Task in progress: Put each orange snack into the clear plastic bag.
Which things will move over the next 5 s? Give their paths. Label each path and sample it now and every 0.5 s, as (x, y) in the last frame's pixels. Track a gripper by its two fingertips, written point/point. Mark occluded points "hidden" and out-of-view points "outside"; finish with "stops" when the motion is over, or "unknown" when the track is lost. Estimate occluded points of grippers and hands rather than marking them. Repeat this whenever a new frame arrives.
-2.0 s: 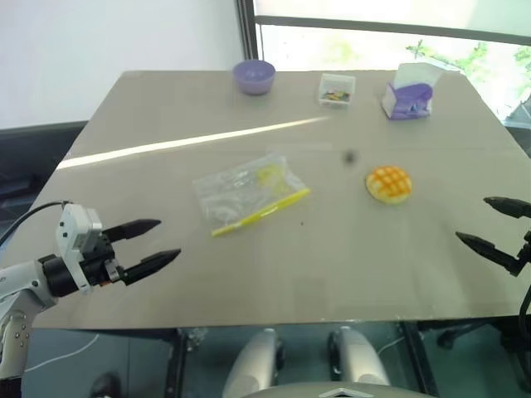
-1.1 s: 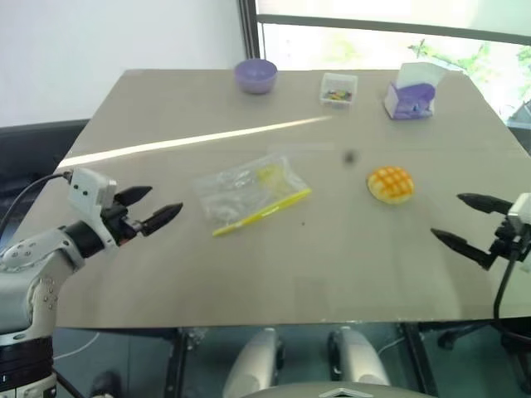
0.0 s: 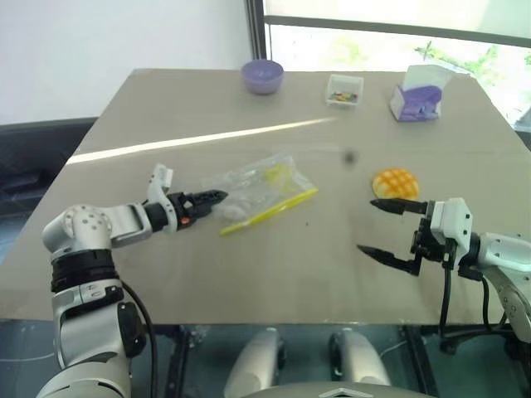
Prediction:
clear plastic bag with yellow zipper: (258, 192) (268, 184) (272, 176) (273, 171) (272, 169) (271, 168) (280, 165) (296, 164) (290, 160) (284, 164) (284, 164)
round orange bun: (395, 187) (392, 185) (389, 184) (387, 183) (384, 182) (381, 182) stops
left gripper: (224, 195)/(228, 194) (230, 192)/(235, 192) (237, 181)/(240, 182) (242, 173)/(243, 173) (243, 169)/(244, 170) (244, 165)/(245, 166) (236, 165)/(241, 168) (224, 168)/(235, 173) (262, 187)/(270, 201) (267, 177)/(275, 192) (270, 176)/(279, 189)
right gripper: (370, 201)/(357, 245) (356, 195)/(345, 228) (339, 186)/(331, 208) (324, 179)/(319, 194) (316, 170)/(312, 187) (307, 161)/(304, 180) (315, 159)/(314, 167) (332, 149)/(331, 154) (328, 148)/(326, 153) (319, 151)/(318, 155) (319, 151)/(318, 155)

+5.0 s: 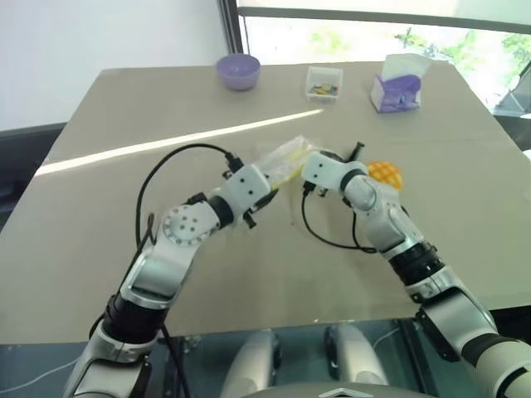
clear plastic bag with yellow zipper: (284, 164) (285, 165) (291, 163) (292, 164) (293, 166) (294, 170) (295, 174) (296, 175) (298, 175) (297, 181) (292, 189)
left gripper: (270, 176)/(279, 189) (275, 180)/(278, 183) (262, 175)/(265, 177) (264, 170)/(267, 173) (266, 167)/(269, 170) (267, 168)/(269, 172) (269, 169)/(272, 173) (271, 170)/(274, 173) (273, 171)/(275, 174) (281, 185)/(283, 188) (276, 202)/(279, 206)
right gripper: (319, 151)/(318, 155) (319, 151)/(318, 155) (329, 155)/(316, 176) (307, 157)/(300, 168) (293, 159)/(291, 164) (300, 166)/(297, 171) (307, 170)/(304, 174) (309, 168)/(307, 172) (308, 172)/(306, 176) (312, 185)/(311, 189) (321, 194)/(317, 200)

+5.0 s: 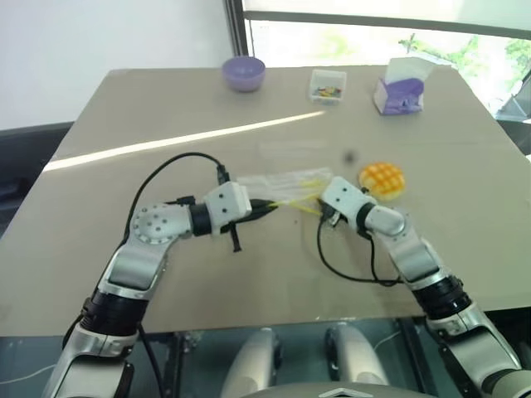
clear plastic bag with yellow zipper: (292, 189) (290, 185) (293, 181) (294, 176) (291, 168) (289, 164) (289, 161) (290, 161) (294, 169) (291, 177) (293, 177)
round orange bun: (381, 180) (381, 180) (381, 180) (381, 180) (381, 180) (380, 178) (370, 167) (345, 159) (316, 171) (301, 176) (295, 179)
left gripper: (276, 202)/(279, 206) (275, 202)/(278, 206) (270, 189)/(272, 192) (265, 183)/(268, 187) (261, 174)/(263, 178) (256, 171)/(259, 174) (255, 168)/(258, 171) (260, 170)/(263, 174) (270, 183)/(273, 187) (278, 192)/(281, 196) (268, 184)/(271, 188)
right gripper: (321, 194)/(317, 200) (329, 175)/(307, 200) (331, 169)/(305, 197) (332, 166)/(312, 195) (383, 162)/(356, 186) (386, 167)/(364, 185) (376, 165)/(365, 174) (355, 159)/(347, 168) (329, 168)/(321, 178) (312, 175)/(306, 184) (329, 157)/(317, 176)

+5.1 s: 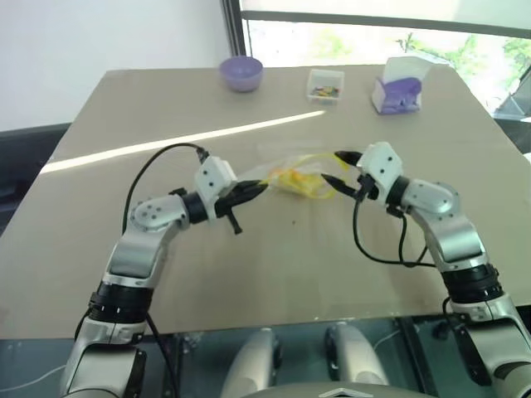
clear plastic bag with yellow zipper: (294, 177) (296, 176) (296, 176) (299, 171) (307, 158) (326, 143) (323, 193) stops
round orange bun: (295, 180) (296, 178) (296, 177) (298, 174) (305, 163) (325, 150) (315, 189) stops
left gripper: (265, 182)/(268, 185) (267, 177)/(269, 180) (266, 177)/(268, 180) (265, 171)/(268, 175) (269, 151)/(272, 155) (285, 121)/(288, 126) (290, 196)/(293, 200) stops
right gripper: (334, 153)/(321, 174) (347, 165)/(335, 187) (348, 165)/(340, 190) (348, 157)/(344, 172) (361, 136)/(359, 141) (390, 111)/(387, 117) (377, 189)/(371, 198) (343, 184)/(334, 202) (300, 189)/(296, 200) (299, 189)/(297, 199) (306, 192)/(304, 200)

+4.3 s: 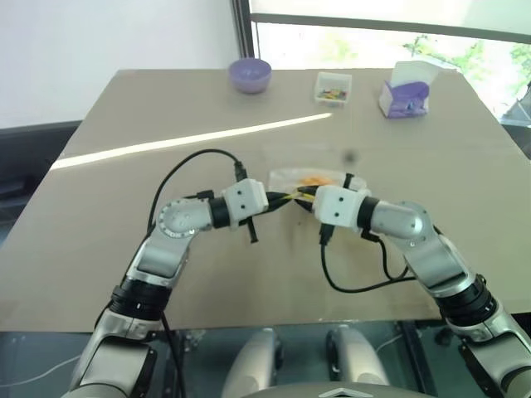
clear plastic bag with yellow zipper: (323, 192) (321, 192) (320, 192) (317, 189) (307, 192) (304, 192) (302, 192) (303, 191) (302, 187) (300, 182) (313, 121)
round orange bun: (317, 192) (316, 192) (316, 192) (315, 190) (303, 189) (298, 189) (297, 190) (298, 189) (298, 186) (299, 182) (317, 130)
left gripper: (290, 194)/(293, 198) (289, 195)/(291, 199) (288, 195)/(290, 199) (284, 196)/(287, 200) (272, 192)/(275, 195) (270, 191)/(272, 194) (270, 190)/(273, 193) (269, 187)/(272, 191) (271, 185)/(273, 188) (272, 183)/(274, 186) (275, 93)/(279, 97)
right gripper: (297, 188)/(295, 199) (303, 191)/(301, 200) (309, 193)/(308, 200) (339, 198)/(338, 204) (364, 204)/(362, 210) (365, 203)/(363, 209) (439, 172)/(436, 178) (371, 194)/(364, 211) (341, 203)/(334, 224) (342, 197)/(339, 205) (366, 94)/(364, 102)

